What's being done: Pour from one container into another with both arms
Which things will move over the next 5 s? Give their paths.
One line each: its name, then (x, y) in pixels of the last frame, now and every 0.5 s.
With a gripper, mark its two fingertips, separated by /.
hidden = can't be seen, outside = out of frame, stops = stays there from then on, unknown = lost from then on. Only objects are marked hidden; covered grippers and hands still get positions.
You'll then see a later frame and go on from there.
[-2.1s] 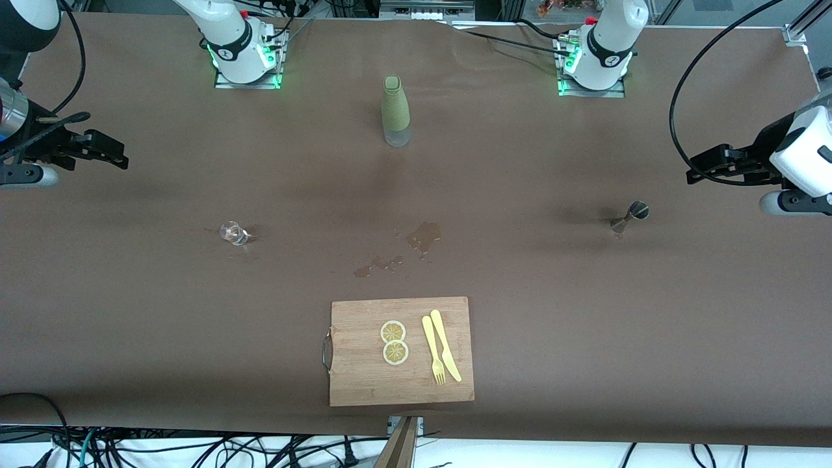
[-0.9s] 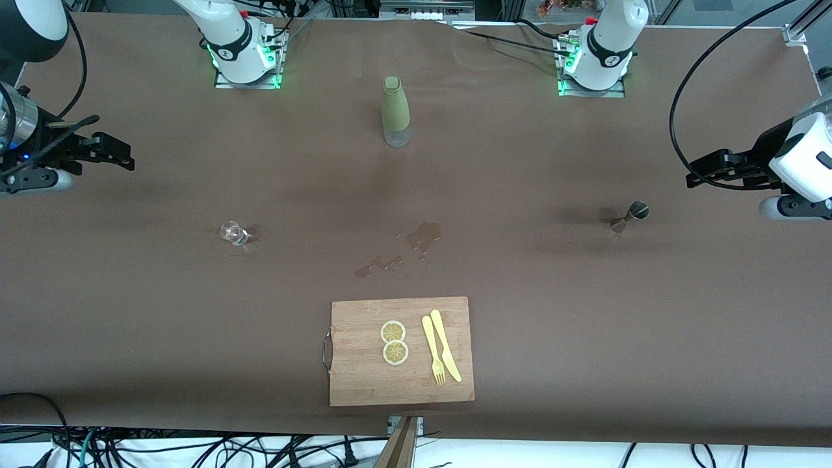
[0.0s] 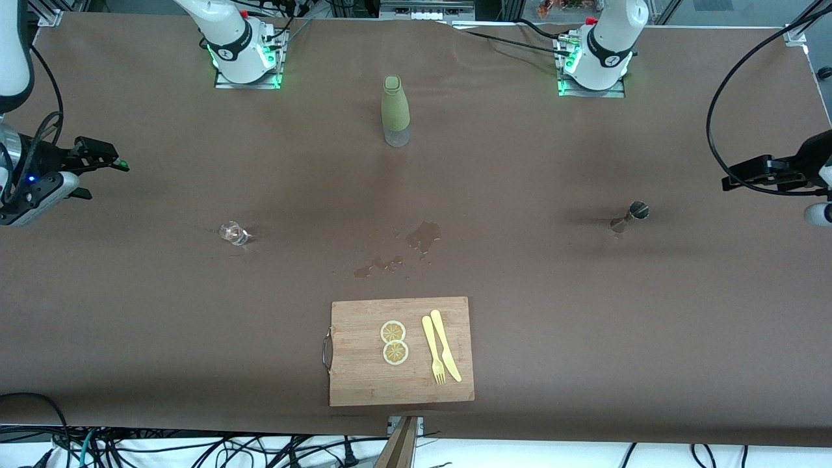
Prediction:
small clear glass beaker: (234, 234) (234, 234) (234, 234) (234, 234) (234, 234) (234, 234) (234, 233) (235, 231) (247, 234) (263, 237) (289, 242)
robot's left gripper: (724, 184)/(775, 185) (751, 186)/(797, 195) (763, 185)/(797, 201) (762, 170)/(771, 201) (718, 171)/(714, 206) (687, 185)/(687, 220) (660, 198)/(664, 230) (632, 206)/(635, 238) (626, 205)/(628, 237) (623, 210)/(624, 230) (622, 216)/(622, 224)
robot's right gripper: (90, 194)/(125, 168) (117, 213)/(137, 180) (154, 236)/(160, 199) (180, 244)/(186, 209) (212, 252)/(219, 219) (239, 253)/(246, 221) (247, 248)/(251, 226) (255, 234)/(256, 229) (272, 237)/(272, 233) (286, 238)/(286, 233) (312, 241)/(311, 236)

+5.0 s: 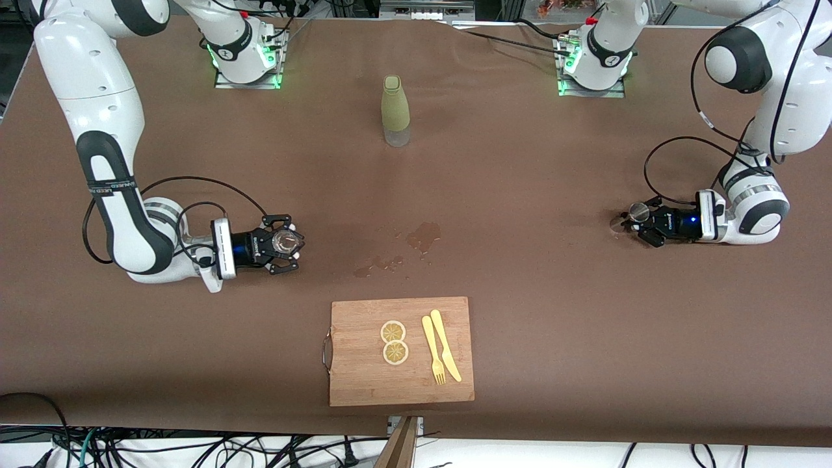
small clear glass beaker: (287, 242) (320, 248) (350, 252) (383, 251) (412, 243) (421, 237) (425, 237) stops
metal jigger: (629, 218) (627, 222) (589, 237) (520, 253) (468, 253) (448, 250) stops
robot's left gripper: (622, 216)/(622, 224) (620, 219)/(621, 226) (585, 234)/(585, 242) (510, 249)/(509, 257) (463, 248)/(461, 256) (444, 246)/(443, 254) (434, 245)/(433, 253) stops
robot's right gripper: (311, 241)/(311, 236) (343, 246)/(342, 240) (369, 251)/(369, 245) (411, 251)/(411, 246) (431, 243)/(431, 237) (434, 239)/(434, 234) (438, 239)/(438, 234) (432, 242)/(432, 237) (430, 241)/(430, 236) (432, 239)/(431, 234) (428, 246)/(428, 242)

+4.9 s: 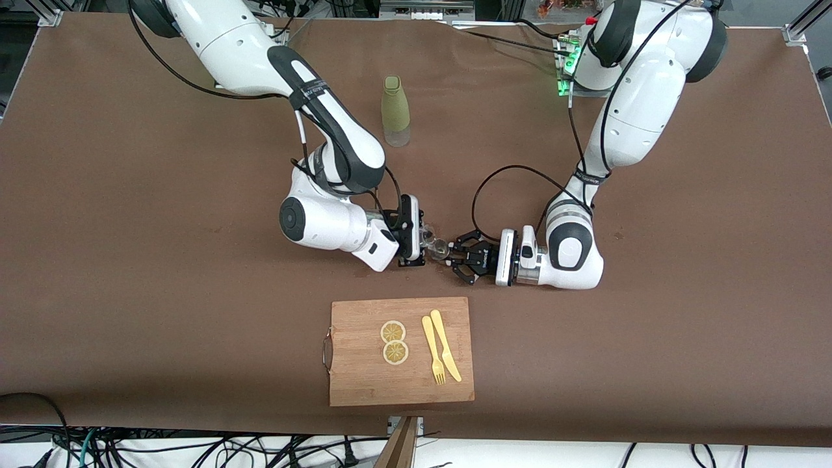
small clear glass beaker: (428, 238) (428, 242) (429, 243) (415, 246) (366, 249) (293, 238) (238, 230) (217, 230) stops
metal jigger: (442, 252) (442, 252) (442, 252) (452, 255) (494, 260) (569, 258) (621, 242) (639, 224) (642, 215) stops
robot's left gripper: (437, 249)/(436, 257) (437, 248)/(436, 256) (437, 248)/(436, 256) (440, 248)/(439, 256) (484, 258)/(483, 266) (563, 254)/(562, 262) (617, 238)/(617, 246) (635, 217)/(634, 224) (635, 213)/(635, 220) (632, 211)/(631, 218) (638, 210)/(636, 232)
robot's right gripper: (429, 244)/(429, 239) (429, 248)/(429, 243) (433, 250)/(433, 245) (438, 251)/(438, 246) (381, 253)/(380, 248) (317, 235)/(316, 231) (252, 230)/(252, 226) (237, 235)/(237, 231) (240, 242)/(240, 224) (212, 241)/(212, 210) (160, 236)/(161, 201)

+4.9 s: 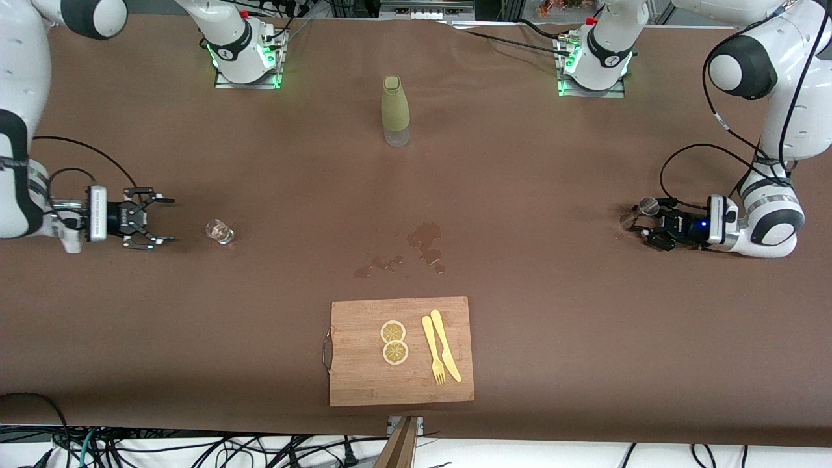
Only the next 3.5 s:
robot's left gripper: (634, 210)/(632, 227) (677, 218)/(673, 252) (700, 219)/(702, 249) (685, 197)/(708, 221) (706, 202)/(744, 228) (708, 197)/(761, 207) (709, 186)/(763, 190) (708, 179)/(761, 183)
robot's right gripper: (173, 236)/(173, 202) (116, 228)/(125, 192) (89, 208)/(112, 177) (77, 184)/(116, 167) (63, 157)/(109, 161) (59, 152)/(108, 156) (67, 152)/(116, 156) (67, 153)/(116, 156)

